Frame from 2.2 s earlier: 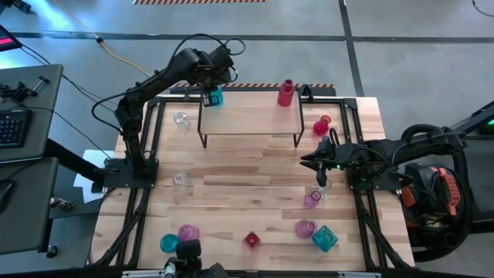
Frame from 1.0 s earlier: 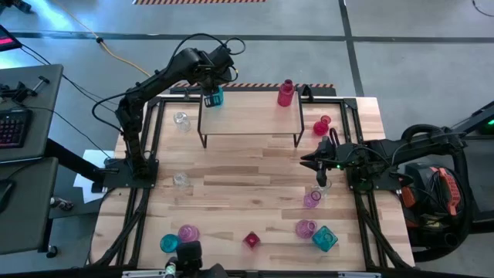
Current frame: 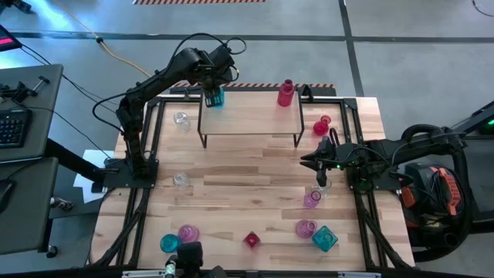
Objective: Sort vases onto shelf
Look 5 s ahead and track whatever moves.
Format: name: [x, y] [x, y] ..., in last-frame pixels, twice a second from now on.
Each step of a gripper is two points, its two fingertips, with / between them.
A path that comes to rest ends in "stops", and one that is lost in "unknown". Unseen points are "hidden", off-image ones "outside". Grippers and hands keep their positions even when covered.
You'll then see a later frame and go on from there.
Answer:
robot's left gripper: [213, 82]/[215, 90] [213, 82]/[215, 90] [213, 81]/[215, 89] [213, 77]/[215, 85] [212, 89]/[215, 97] [212, 99]/[215, 107] [182, 100]/[186, 108] [171, 112]/[176, 118] [170, 106]/[176, 111] stops

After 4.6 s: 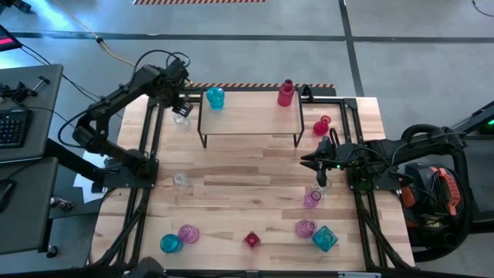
robot's left gripper: [171, 105]/[178, 109] [169, 105]/[176, 108] [173, 105]/[179, 108] [174, 107]/[180, 110] [175, 112]/[182, 115] [175, 115]/[183, 118] [175, 115]/[182, 119] [175, 115]/[183, 118] [176, 115]/[181, 118] [173, 115]/[178, 118] [165, 115]/[171, 117]

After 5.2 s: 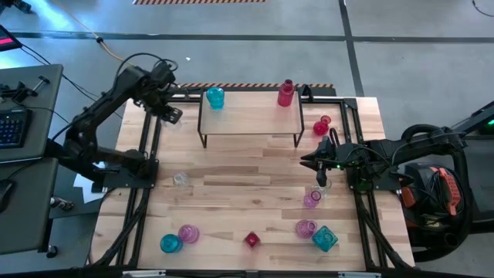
clear glass vase: [172, 121] [180, 133] [188, 144] [201, 144] [219, 135] [228, 117] [233, 101] [235, 99] [237, 98] stops
robot's left gripper: [163, 117]/[168, 120] [164, 128]/[170, 131] [174, 138]/[179, 142] [190, 143]/[194, 146] [208, 129]/[212, 134] [224, 101]/[228, 106] [228, 92]/[231, 98] [229, 90]/[232, 96] stops

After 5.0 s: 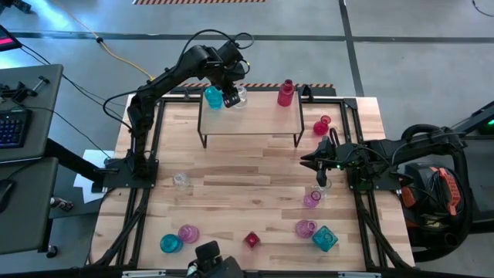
robot's left gripper: [231, 87]/[235, 95] [231, 83]/[235, 91] [231, 103]/[234, 112] [238, 128]/[239, 138] [239, 136]/[239, 147] [239, 143]/[239, 153] [239, 142]/[239, 153] [230, 143]/[230, 153] [208, 142]/[210, 152] [218, 141]/[221, 150] [220, 142]/[223, 151]
robot's right gripper: [300, 163]/[301, 159] [300, 163]/[301, 159] [300, 163]/[301, 159] [318, 198]/[316, 195] [338, 213]/[334, 211] [326, 205]/[322, 202] [303, 175]/[302, 171] [302, 165]/[302, 162] [300, 162]/[301, 159] [300, 169]/[300, 165] [306, 167]/[305, 163]

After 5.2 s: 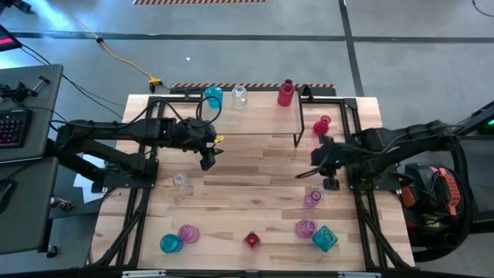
purple bulb vase: [312, 199] [312, 199] [312, 199] [312, 199] [312, 199] [298, 184] [284, 168] [275, 113] [266, 81] [266, 93] [264, 98]
robot's right gripper: [312, 172]/[312, 168] [315, 187]/[314, 183] [315, 191]/[314, 187] [316, 195]/[315, 191] [316, 194]/[316, 193] [309, 189]/[309, 189] [291, 171]/[291, 171] [284, 111]/[284, 111] [276, 79]/[276, 79] [273, 88]/[273, 88] [269, 93]/[269, 93]

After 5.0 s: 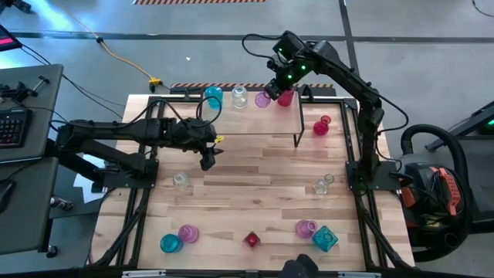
robot's right gripper: [269, 93]/[269, 93] [268, 95]/[268, 95] [268, 95]/[268, 95] [270, 93]/[270, 93] [269, 92]/[270, 92] [266, 90]/[267, 89] [267, 84]/[269, 83] [267, 84]/[268, 83] [266, 87]/[267, 86] [265, 80]/[266, 79] [286, 90]/[287, 89]

